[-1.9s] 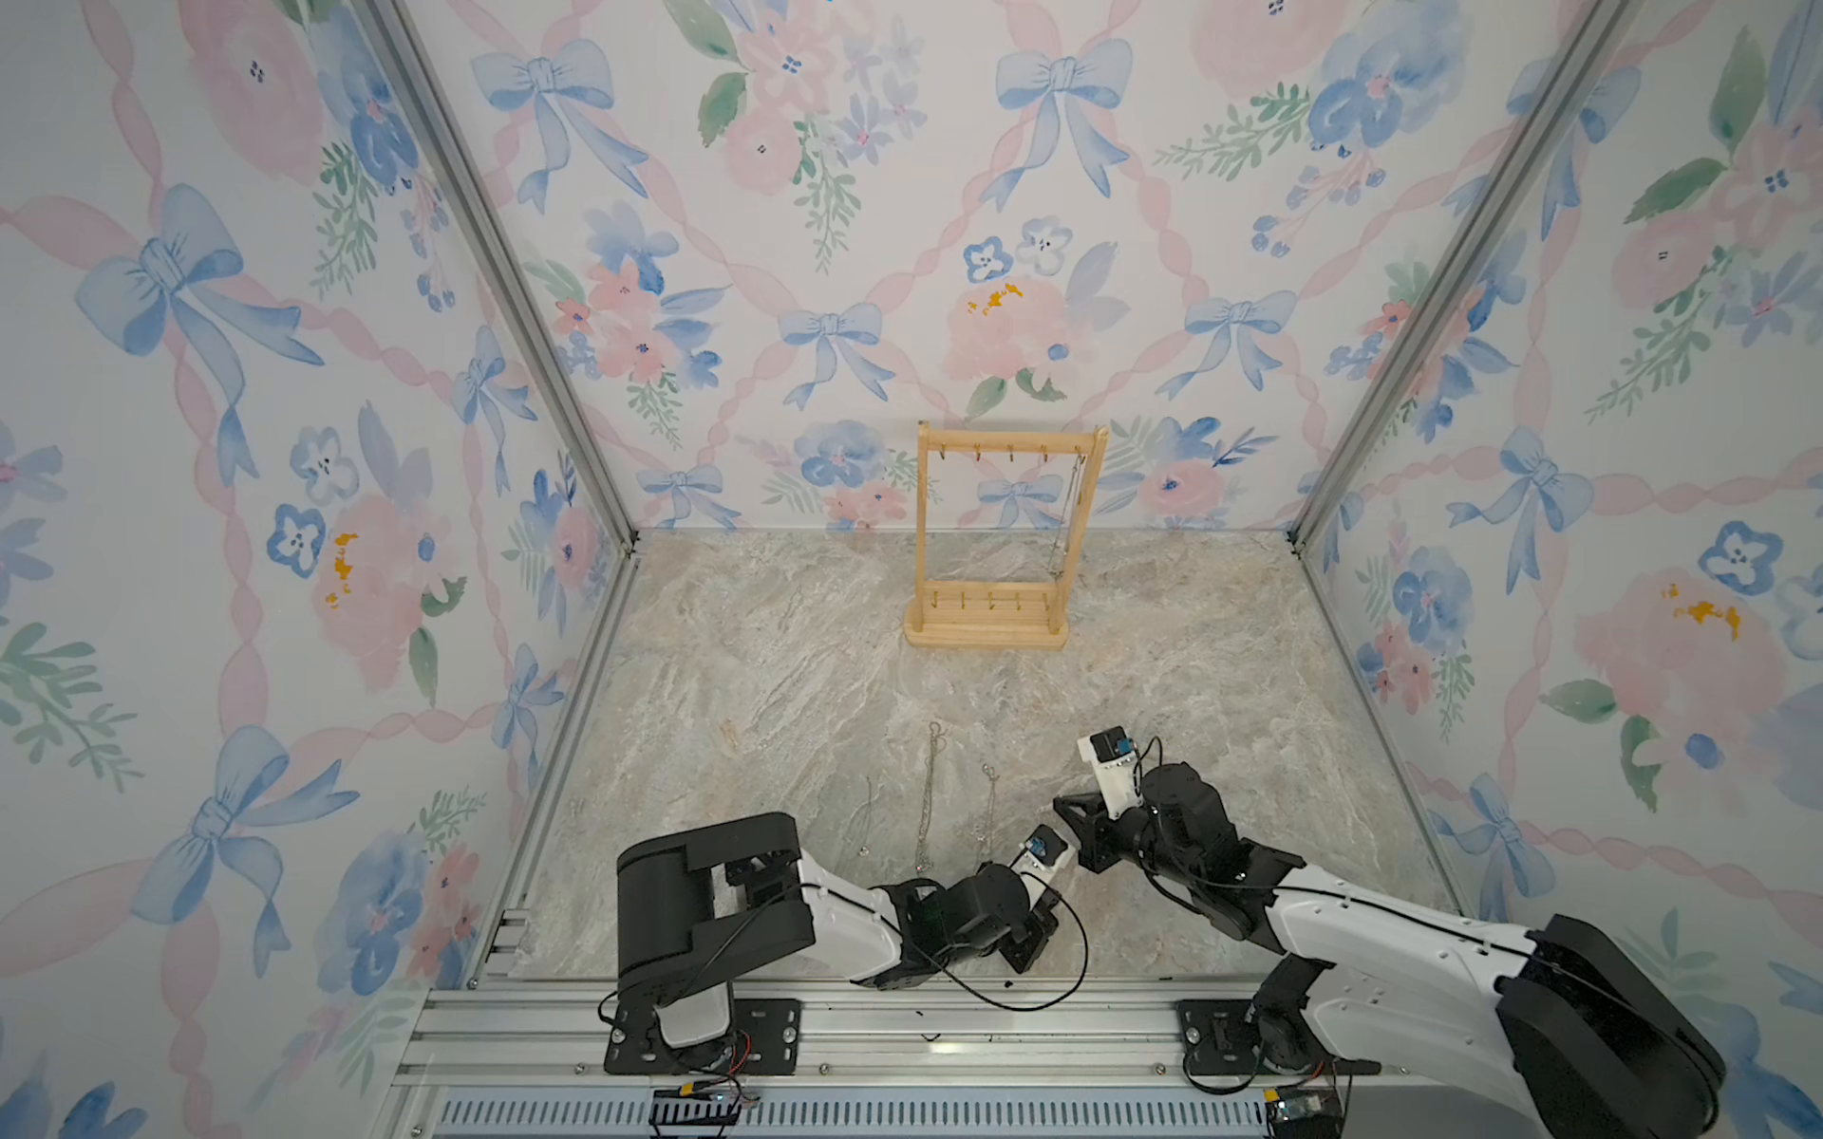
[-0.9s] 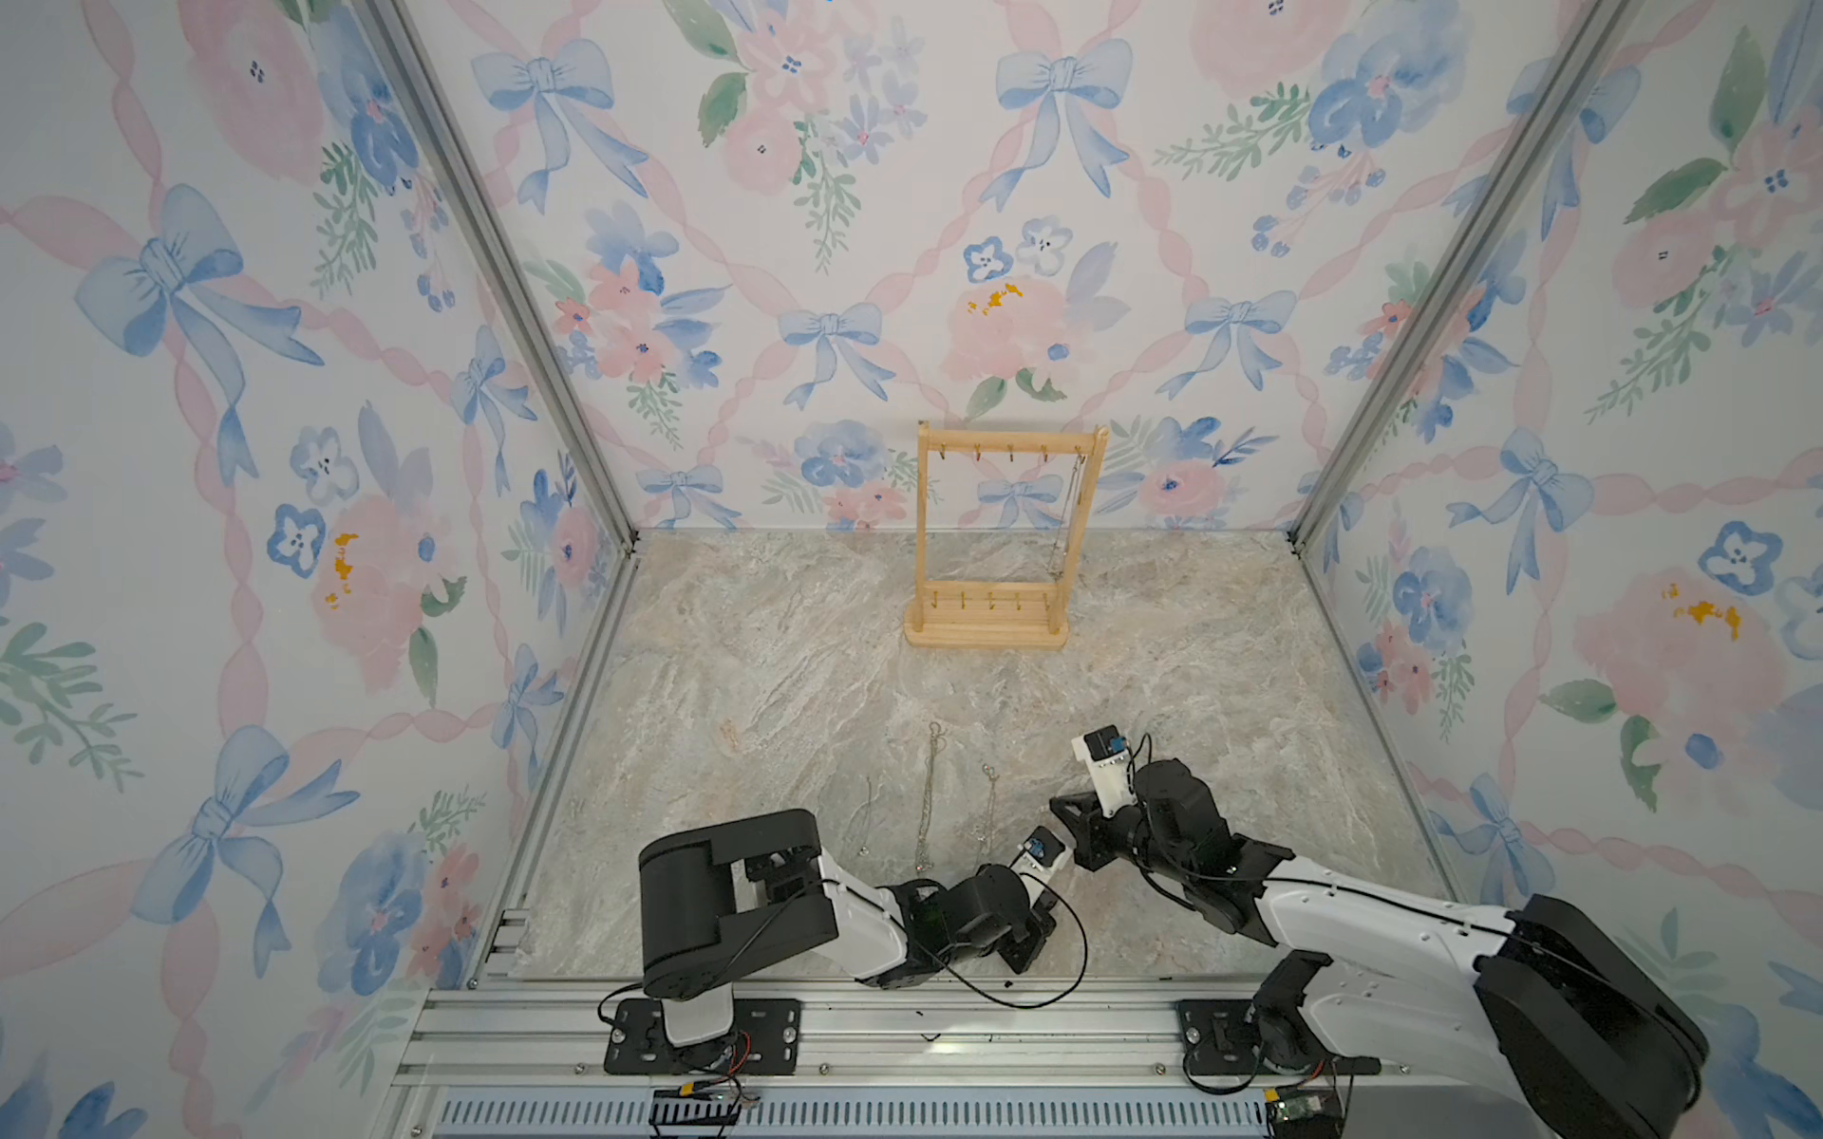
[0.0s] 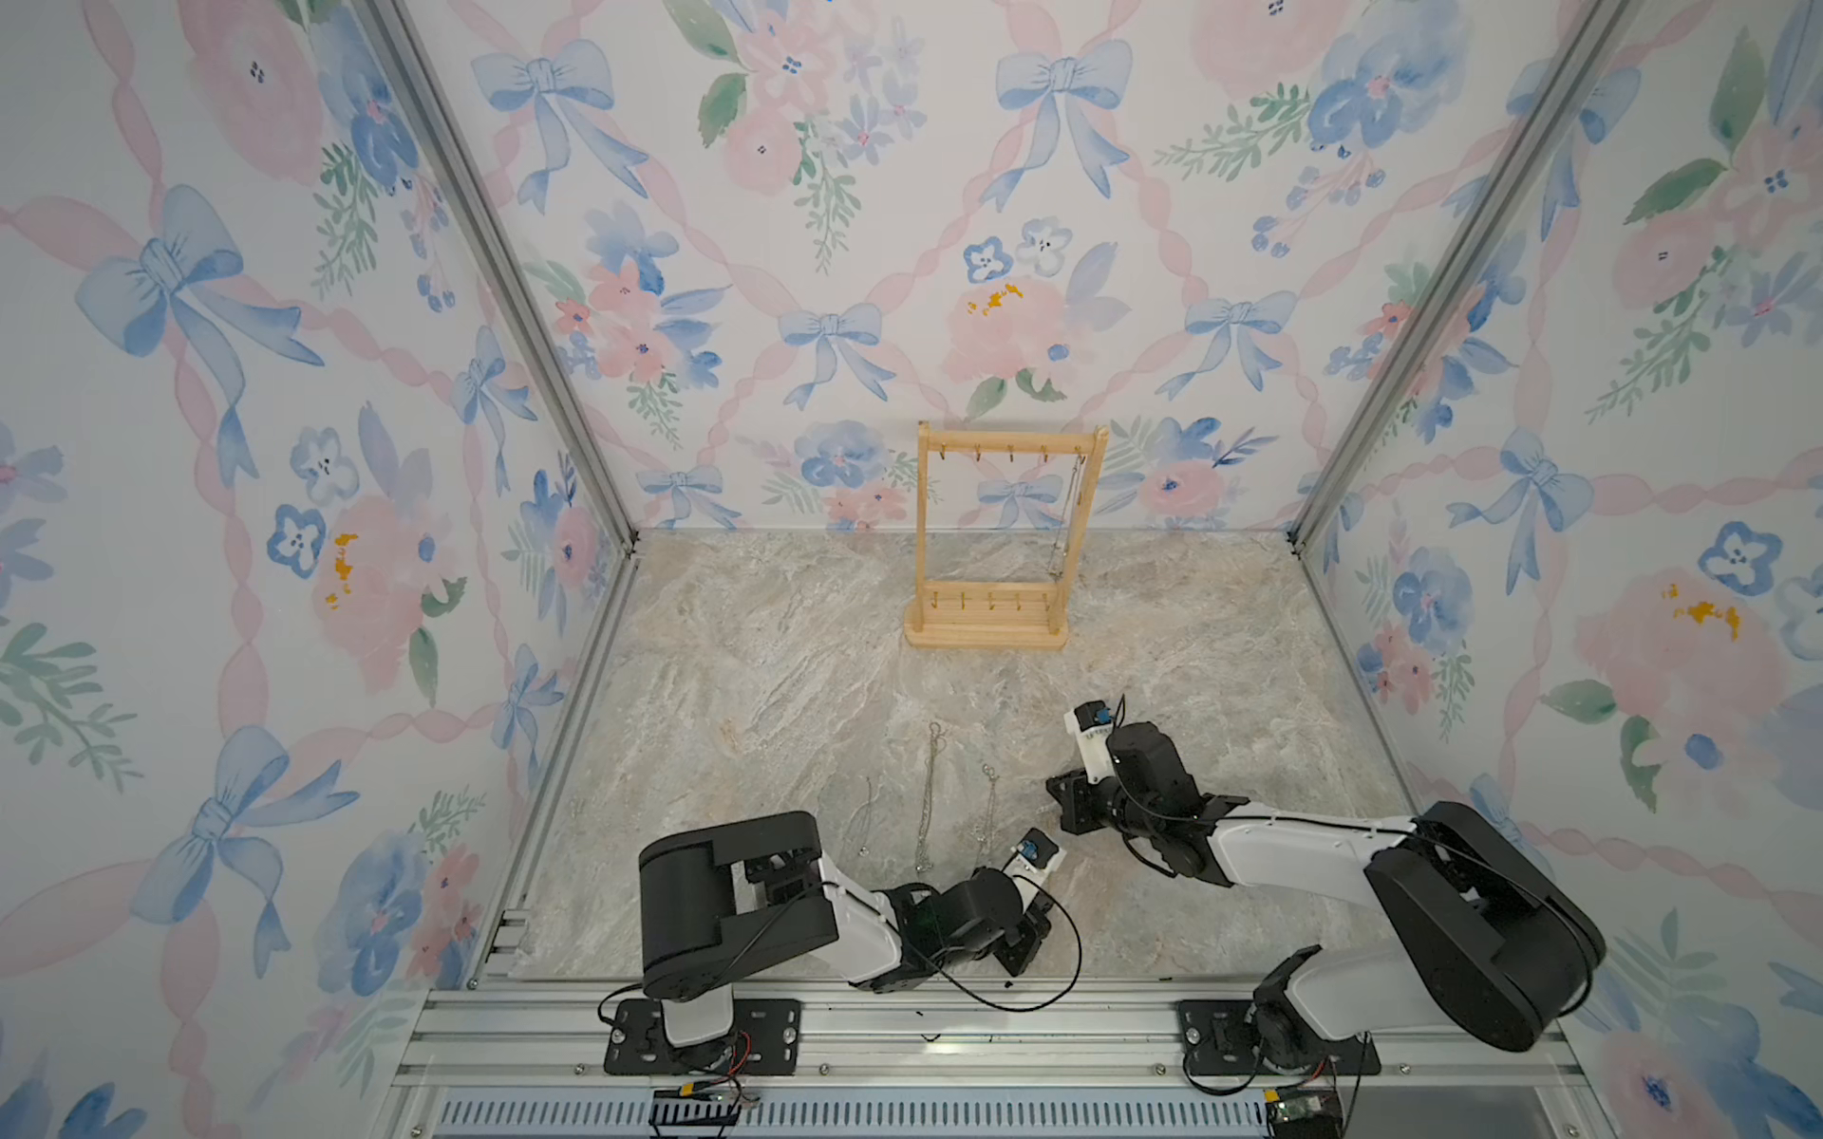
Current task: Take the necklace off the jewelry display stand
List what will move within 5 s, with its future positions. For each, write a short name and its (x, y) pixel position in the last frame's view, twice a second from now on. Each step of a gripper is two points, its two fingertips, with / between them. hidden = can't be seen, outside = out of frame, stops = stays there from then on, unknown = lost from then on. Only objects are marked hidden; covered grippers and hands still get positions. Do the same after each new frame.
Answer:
robot's left gripper: (1050, 904)/(1051, 905) (1049, 903)/(1050, 904) (1051, 908)/(1053, 909) (1051, 908)/(1052, 909) (1076, 878)/(1077, 880) (1074, 883)/(1076, 884) (1069, 888)/(1070, 890) (1064, 900)/(1065, 901) (1058, 904)/(1059, 905) (1058, 897)/(1063, 902) (1059, 884)/(1069, 893)
robot's right gripper: (1049, 784)/(1050, 784) (1040, 783)/(1040, 783) (1041, 771)/(1043, 771) (1038, 770)/(1044, 769) (1038, 769)/(1044, 769) (1038, 769)/(1044, 769) (1040, 768)/(1046, 767) (1041, 766)/(1050, 765) (1053, 766)/(1064, 766) (1061, 758)/(1075, 757) (1074, 752)/(1089, 752)

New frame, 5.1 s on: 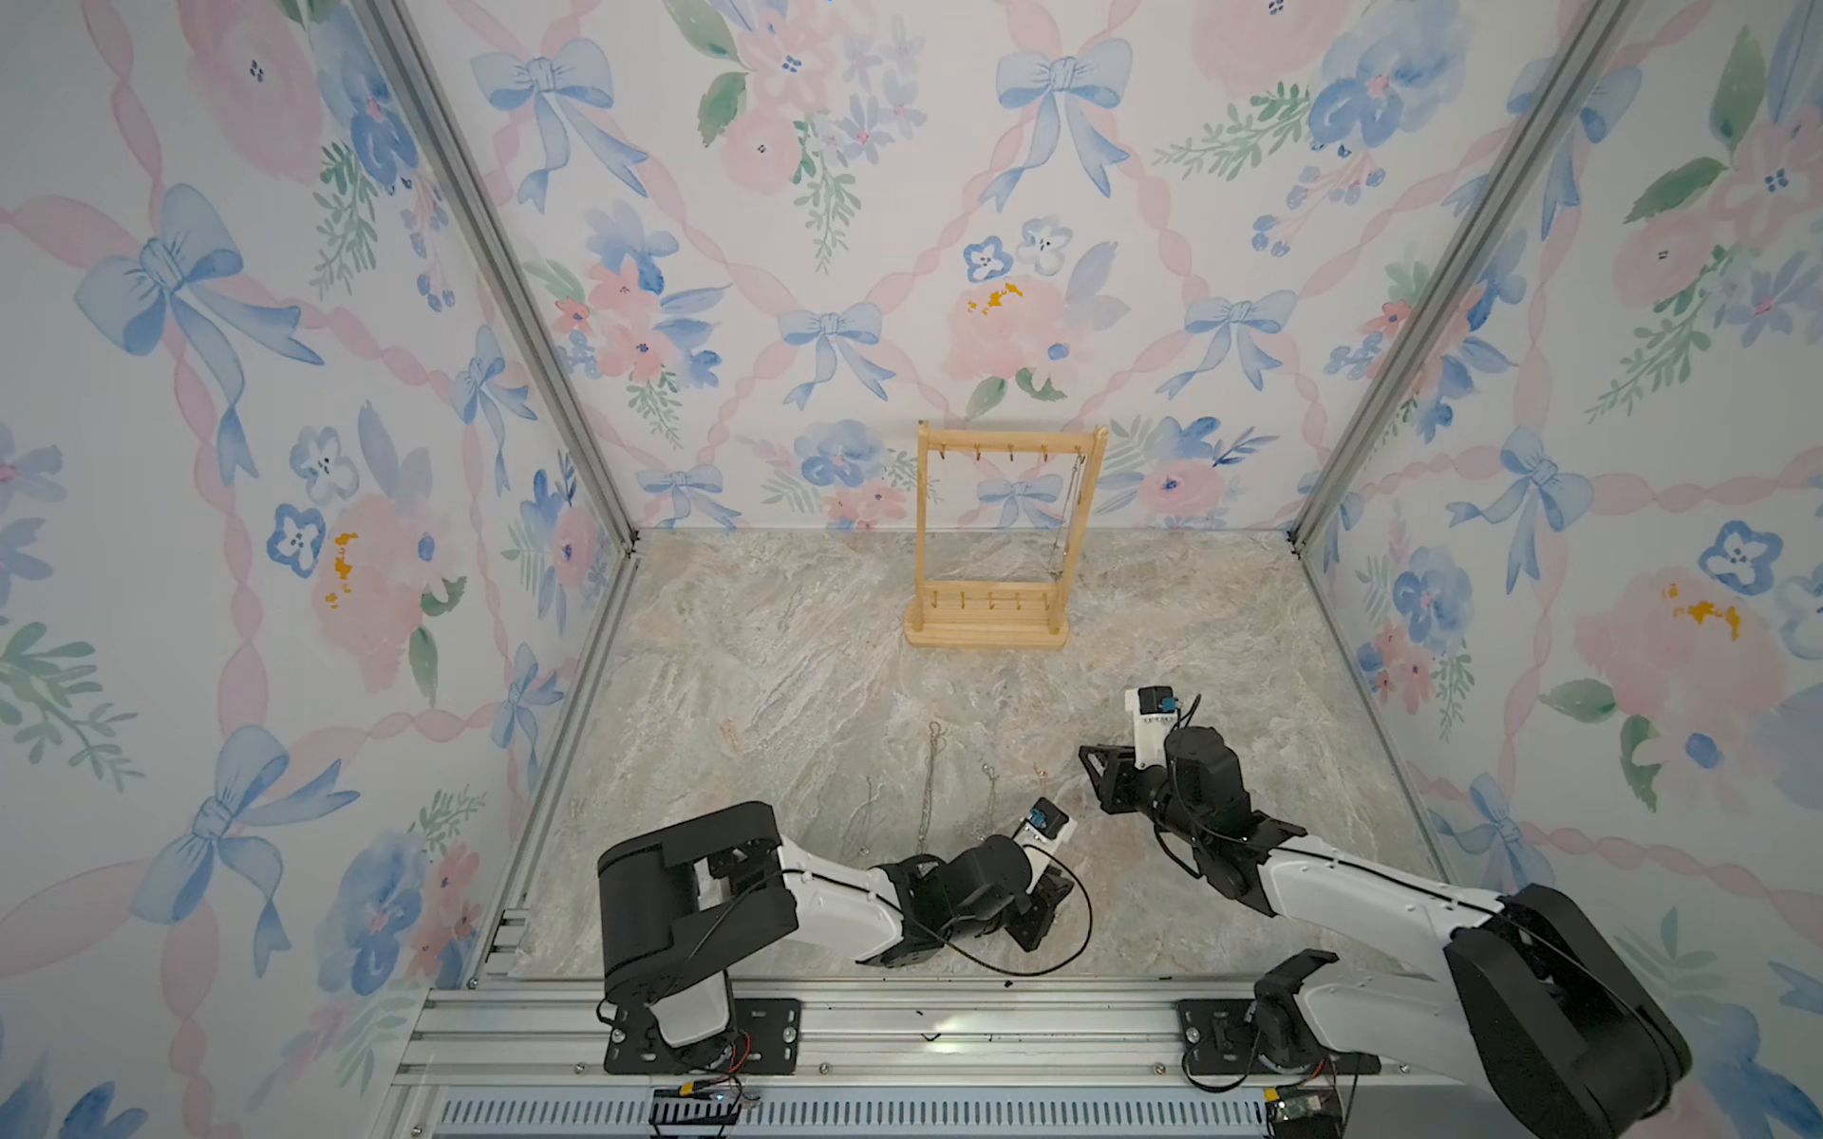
robot's left gripper: (1060, 876)/(1072, 887) (1039, 795)/(1074, 826) (973, 768)/(1036, 813) (940, 764)/(1004, 793) (935, 765)/(999, 788) (936, 765)/(998, 788) stops
robot's right gripper: (1082, 751)/(1097, 750) (1118, 744)/(1143, 743) (1150, 708)/(1178, 706) (1151, 610)/(1174, 610) (1122, 497)/(1131, 498) (1088, 482)/(1098, 482) (1080, 483)/(1091, 483) (1073, 469)/(1084, 469) (1068, 472)/(1080, 472) stops

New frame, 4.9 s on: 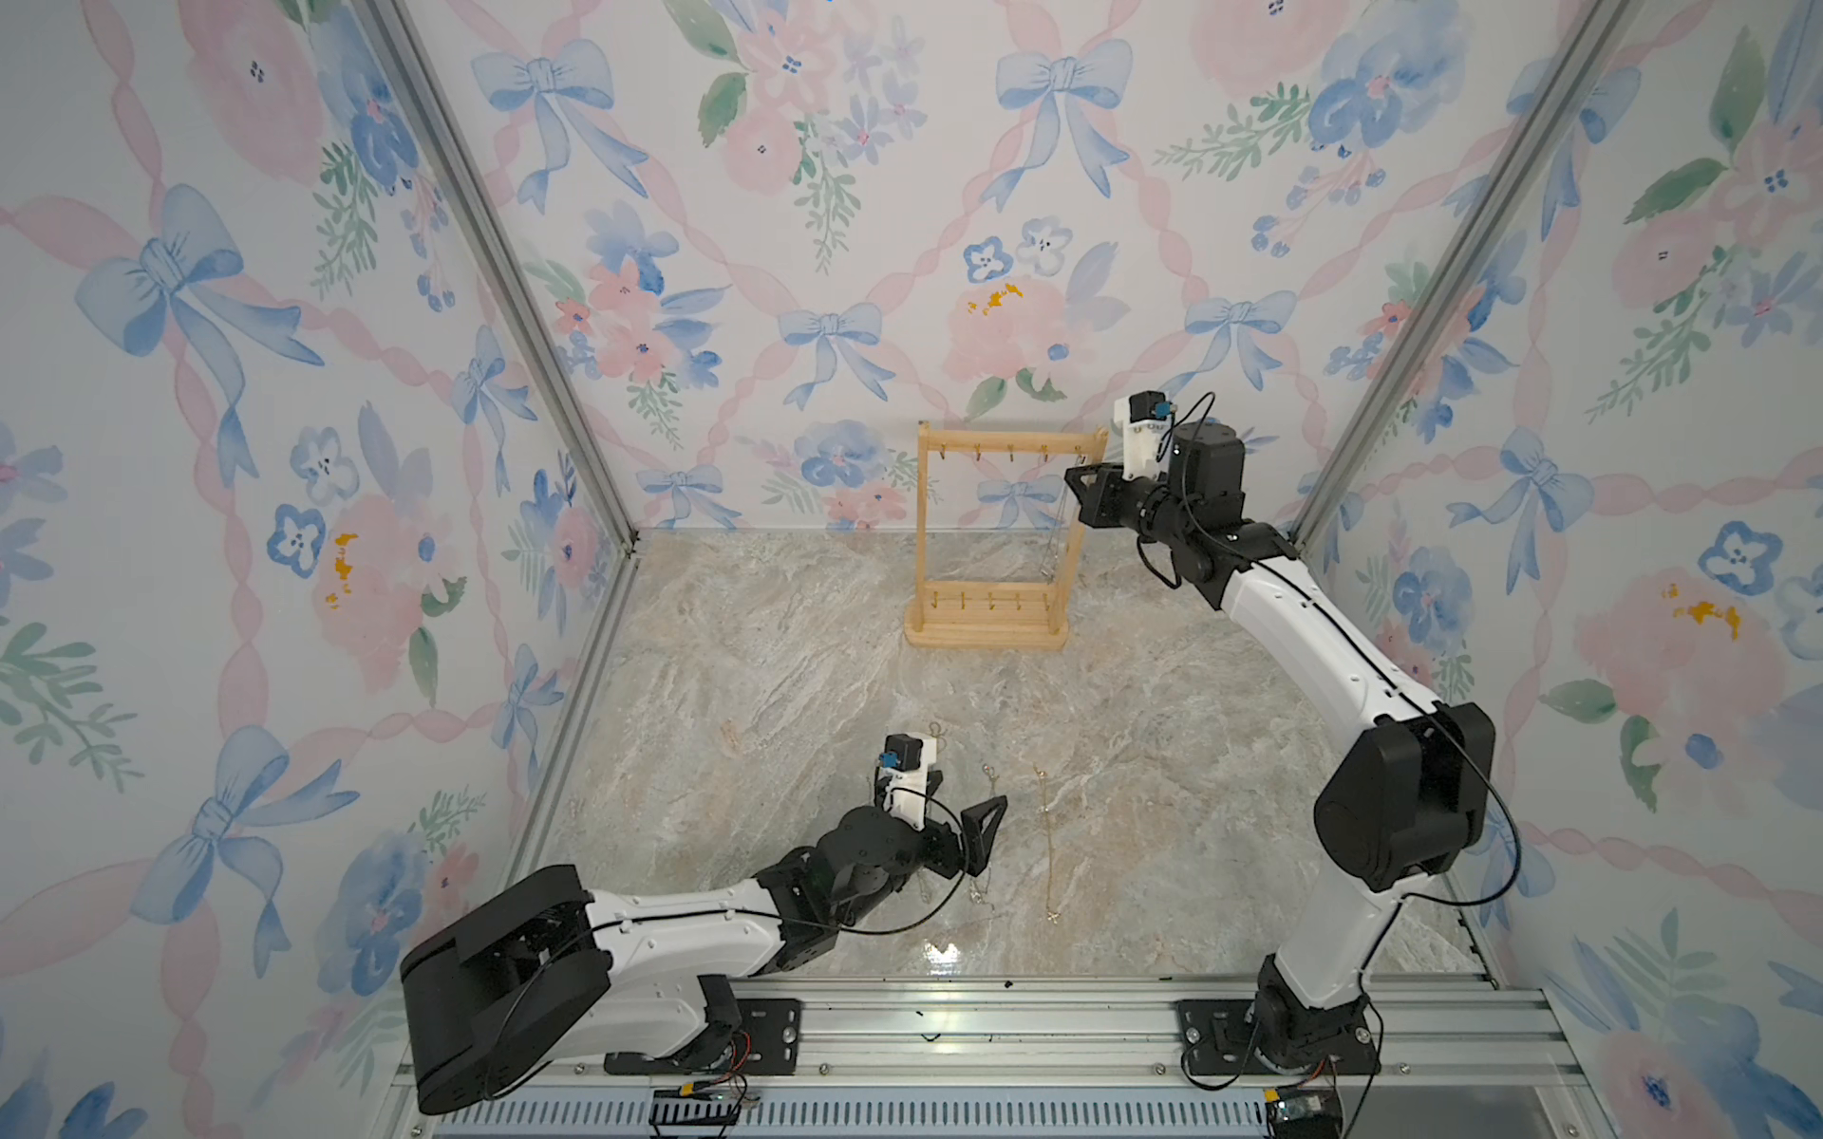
silver pendant necklace: (1062, 515) (1062, 515) (1065, 518) (1068, 522) (1070, 524) (1085, 536) (1107, 606) (1115, 709) (1106, 782) (1100, 842) (1103, 850)
robot's left gripper: (944, 775)/(1005, 801) (945, 774)/(1006, 800) (944, 774)/(1005, 800) (945, 774)/(1006, 800) (947, 775)/(1008, 802) (948, 775)/(1009, 802) (951, 775)/(1011, 804) (983, 780)/(1036, 828) (1030, 810)/(1068, 883) (1081, 827)/(1111, 897) (1102, 836)/(1126, 884)
robot's right gripper: (1066, 473)/(1069, 473) (1068, 473)/(1069, 473) (1076, 474)/(1077, 474) (1080, 478)/(1081, 478) (1083, 473)/(1085, 473) (1096, 466)/(1098, 466) (1129, 540)/(1130, 540) (1137, 663)/(1138, 662) (1122, 755)/(1123, 755) (1110, 797)/(1111, 796) (1116, 806)/(1117, 805)

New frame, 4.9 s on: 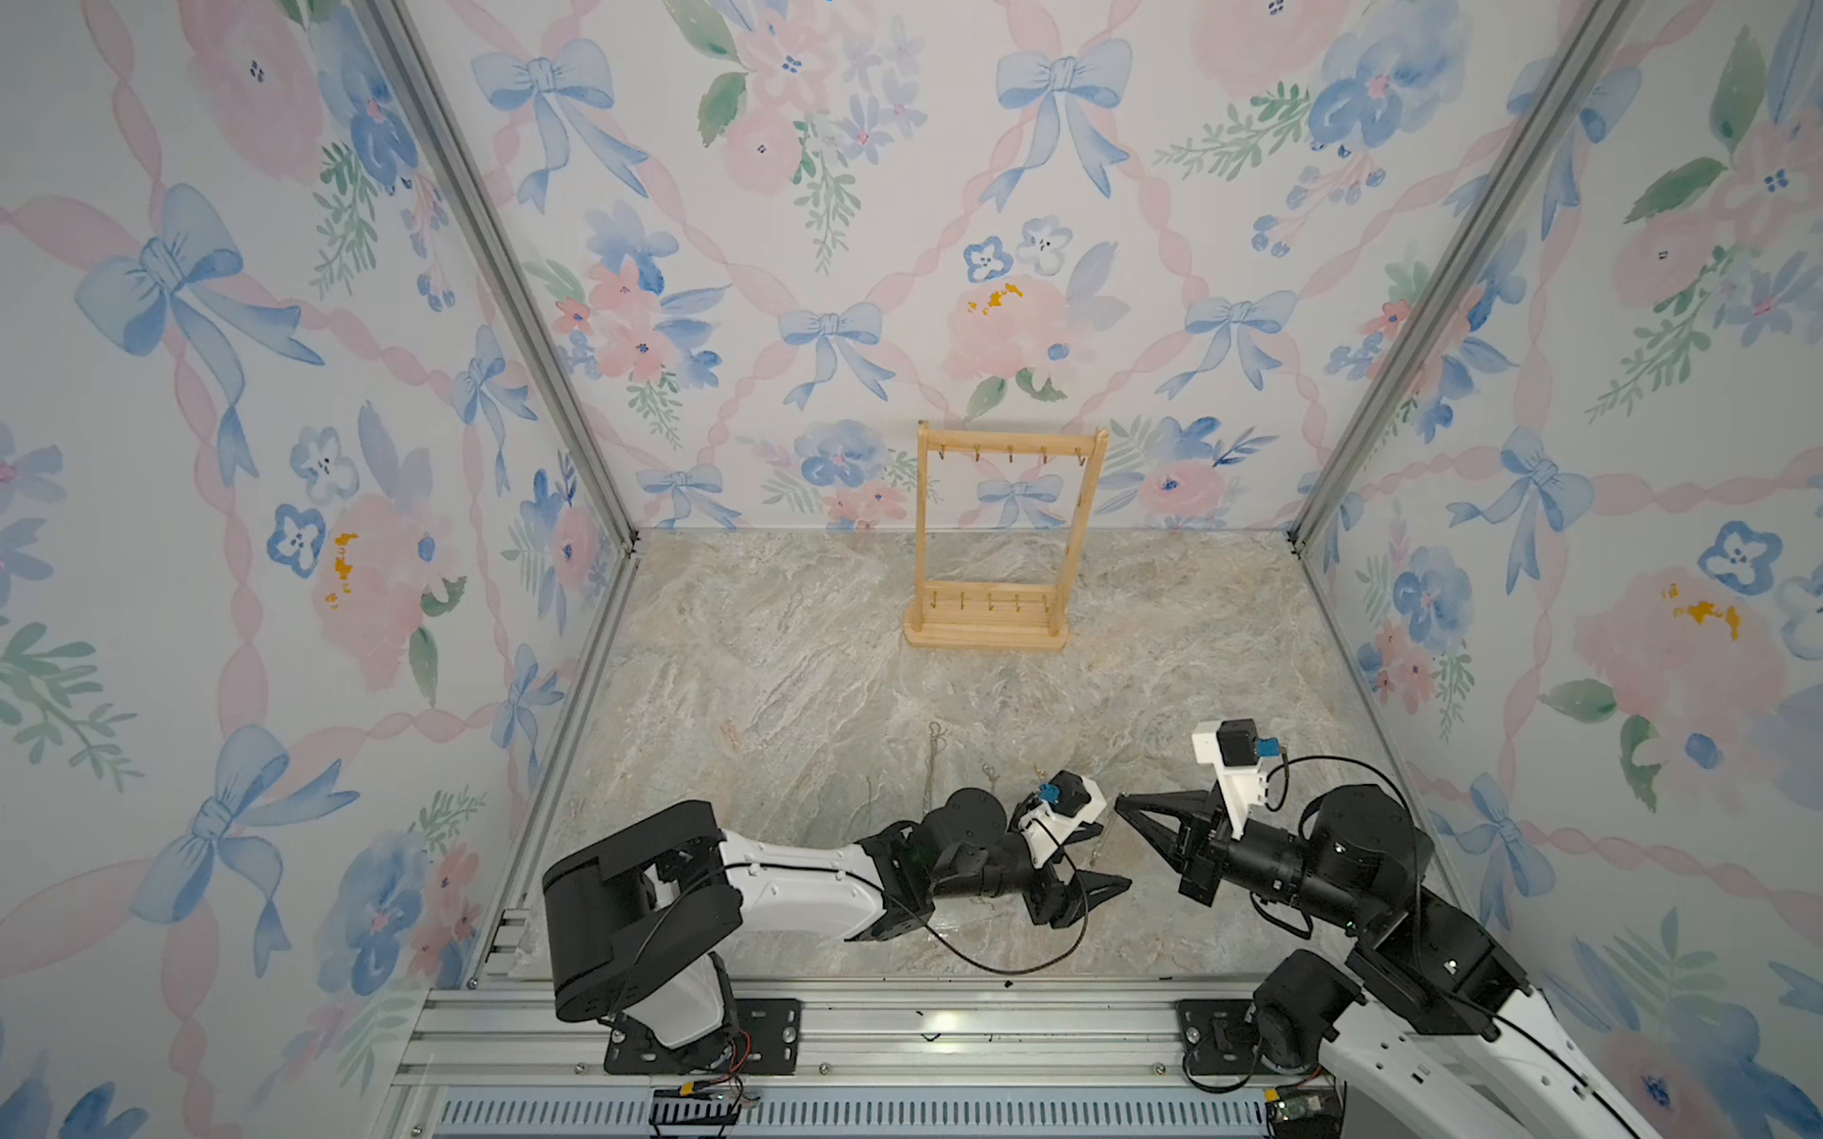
robot's left gripper: (1103, 833)/(1128, 886) (1111, 842)/(1126, 872) (1141, 866)/(1144, 873) (1147, 880)/(1149, 883) (1146, 904)/(1147, 907) (1130, 912)/(1132, 914) (1119, 886)/(1120, 888) (1114, 869)/(1119, 874) (1104, 859)/(1119, 874) (1096, 850)/(1124, 877) (1088, 844)/(1121, 877)
robot's right gripper: (1115, 804)/(1116, 803) (1126, 812)/(1127, 811) (1141, 817)/(1142, 816) (1151, 825)/(1152, 824) (1150, 836)/(1151, 835) (1137, 835)/(1138, 835) (1130, 821)/(1131, 820) (1120, 810)/(1121, 810) stops

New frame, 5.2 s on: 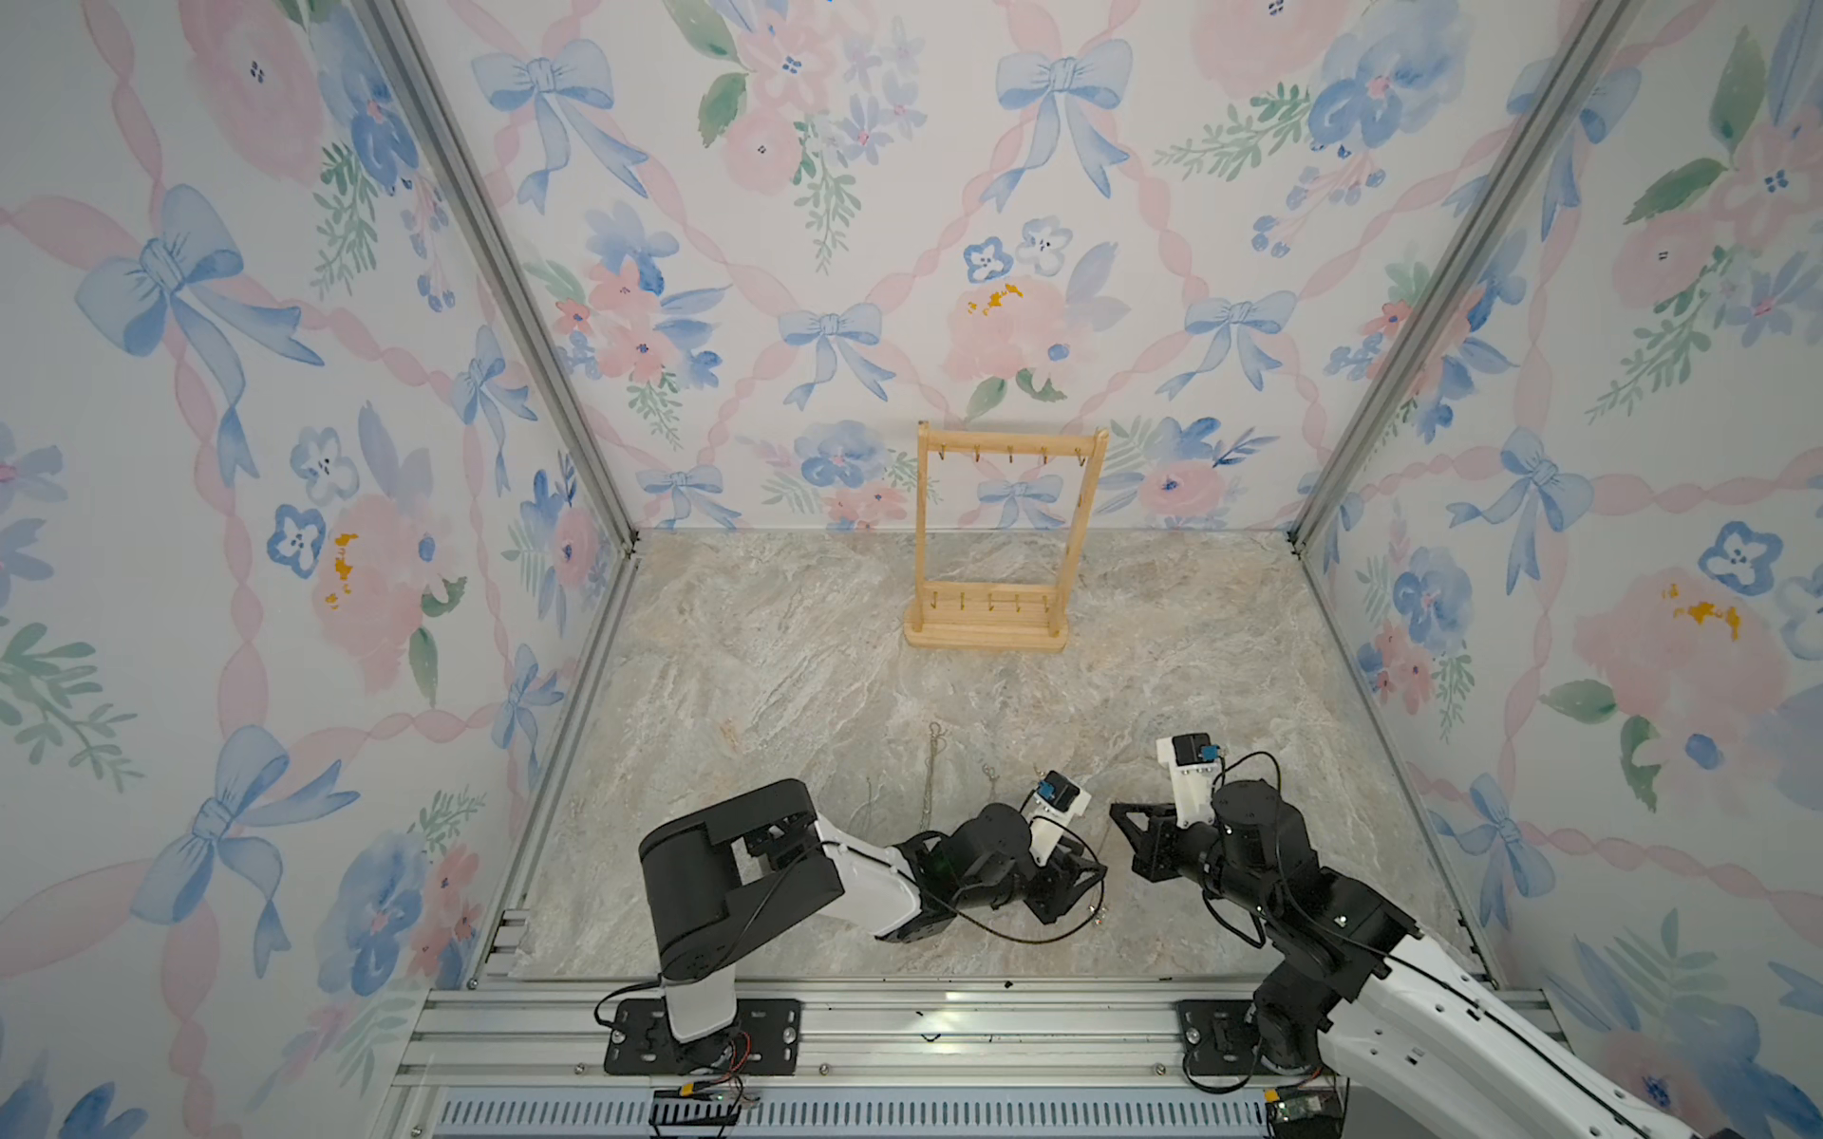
robot's left gripper: (1084, 853)/(1106, 874) (1097, 894)/(1101, 898) stops
robot's right gripper: (1113, 810)/(1113, 810) (1104, 808)/(1106, 807) (1102, 798)/(1103, 798) (1099, 796)/(1100, 796) (1098, 790)/(1099, 790) (1092, 771)/(1093, 771) (1089, 772)/(1091, 772) (1092, 776)/(1094, 776) (1091, 773)/(1096, 773) (1092, 769)/(1101, 770) (1092, 734)/(1102, 735)

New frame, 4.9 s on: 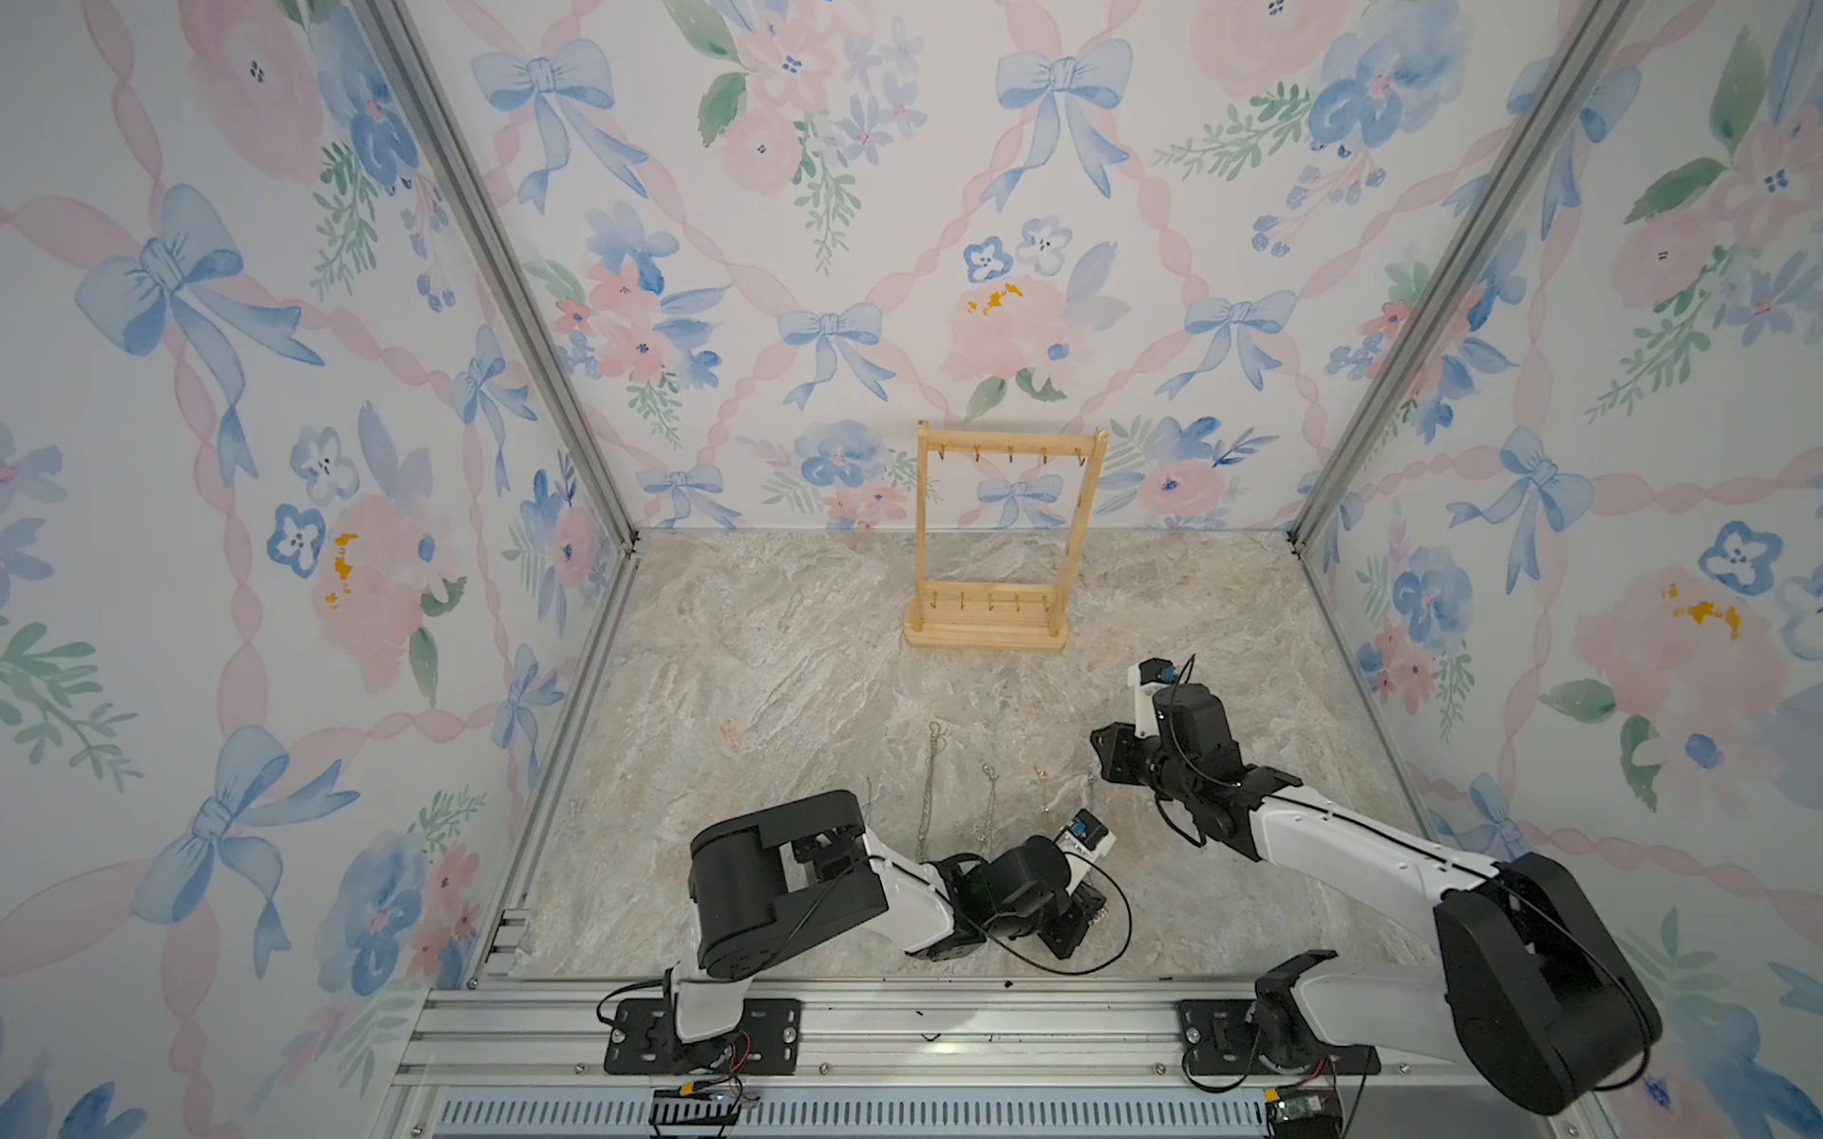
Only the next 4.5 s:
robot's left gripper: (1099, 899)/(1104, 905) (1102, 889)/(1108, 895) (1103, 861)/(1122, 881) (1050, 757)/(1112, 811) (892, 662)/(973, 685) (777, 592)/(861, 588) (725, 646)/(797, 637) (699, 666)/(769, 654) (710, 681)/(780, 676) (721, 688)/(792, 689)
robot's right gripper: (1093, 736)/(1103, 738) (1093, 740)/(1104, 741) (1098, 739)/(1110, 740) (1165, 729)/(1191, 734) (1209, 727)/(1250, 742) (1221, 695)/(1292, 729) (1256, 670)/(1324, 711) (1218, 683)/(1292, 703) (1175, 688)/(1246, 692) (1174, 675)/(1245, 678)

